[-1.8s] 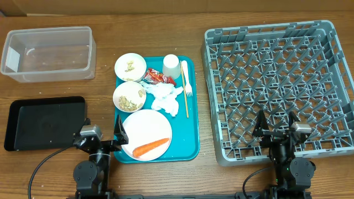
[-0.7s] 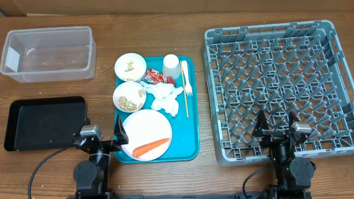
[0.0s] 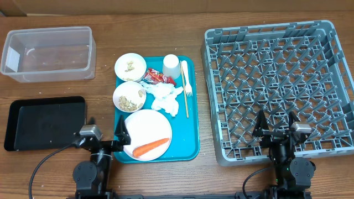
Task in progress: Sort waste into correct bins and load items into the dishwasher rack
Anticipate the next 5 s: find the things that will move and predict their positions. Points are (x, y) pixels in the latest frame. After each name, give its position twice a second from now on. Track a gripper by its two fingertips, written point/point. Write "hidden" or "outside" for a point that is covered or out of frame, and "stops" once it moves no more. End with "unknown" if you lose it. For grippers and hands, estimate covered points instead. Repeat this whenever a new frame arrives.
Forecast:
robot's left gripper: (94, 118)/(121, 116) (131, 124)/(148, 131) (127, 134)/(148, 133) (126, 140)/(149, 134) (128, 147)/(157, 142) (131, 146)/(158, 146) (138, 144)/(165, 151) (136, 141)/(162, 147) (138, 138)/(164, 143) (137, 140)/(163, 146) (137, 143)/(162, 149)

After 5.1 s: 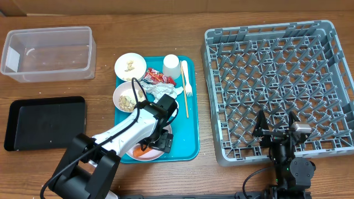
orange carrot: (149, 147) (141, 139) (134, 136) (135, 136) (138, 139) (133, 123) (92, 110) (52, 120) (50, 129) (50, 127) (49, 124)
robot's left gripper: (138, 142)/(163, 148) (124, 137)/(150, 136) (123, 134)/(149, 132) (130, 136)/(142, 135) (137, 137)/(143, 137) (137, 128)/(143, 128) (94, 109)/(98, 105) (47, 126)/(48, 120) (43, 133)/(44, 118) (52, 128)/(57, 104) (113, 92)/(138, 82)

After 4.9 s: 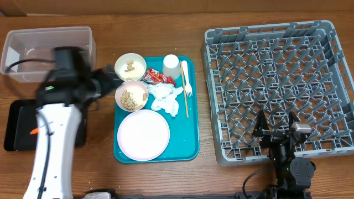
pink bowl: (132, 96) (132, 96) (132, 96) (128, 95) (114, 94) (70, 99) (59, 106) (53, 101) (53, 102) (61, 102) (82, 98)
robot's left gripper: (98, 92)/(121, 78) (133, 98)/(156, 94) (140, 101)/(150, 100) (144, 100)/(144, 100) (135, 89)/(135, 89) (78, 84)/(78, 84) (56, 100)/(56, 100) (45, 96)/(45, 96) (42, 102)/(42, 102) (42, 102)/(42, 102) (57, 90)/(57, 90)

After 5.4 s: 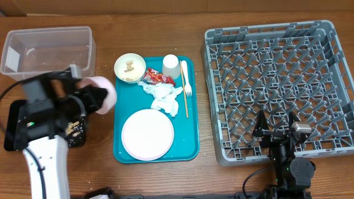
pink bowl: (98, 95) (122, 101) (119, 100) (123, 98) (124, 98) (124, 98) (127, 98) (130, 98) stops
robot's left gripper: (107, 91)/(107, 91) (134, 95)/(134, 95) (133, 95)/(134, 95) (130, 88)/(136, 87) (111, 98)/(116, 96) (106, 105)/(108, 104) (112, 108)/(113, 108) (115, 108)/(115, 108) (127, 70)/(140, 67) (135, 69)/(150, 68) (135, 71)/(150, 73)

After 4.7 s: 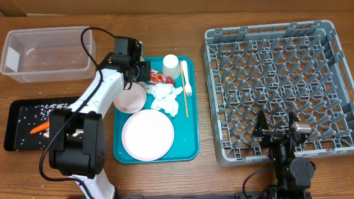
white bowl: (130, 68) (130, 68) (130, 68) (130, 68) (130, 68) (130, 68) (130, 68) (127, 62) (96, 71) (64, 98) (67, 107)
robot's left gripper: (134, 71)/(149, 71) (135, 71)/(149, 73) (134, 73)/(147, 75) (135, 73)/(147, 76) (136, 69)/(147, 72) (137, 70)/(146, 72) (143, 70)/(143, 70) (143, 59)/(143, 59) (125, 52)/(125, 52) (68, 84)/(68, 84) (62, 97)/(62, 97)

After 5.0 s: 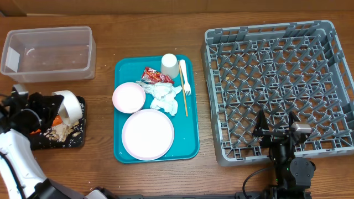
white bowl: (67, 107) (61, 107) (55, 106) (56, 107) (57, 106) (57, 105) (72, 94) (102, 75) (118, 61) (122, 60) (129, 65)
robot's left gripper: (62, 97)/(62, 97) (57, 99)/(57, 99) (44, 99)/(44, 98) (41, 101)/(41, 101) (40, 100)/(40, 100) (42, 100)/(41, 100) (57, 90)/(57, 90) (93, 69)/(93, 69) (133, 51)/(133, 51) (134, 60)/(134, 60) (135, 65)/(137, 65)

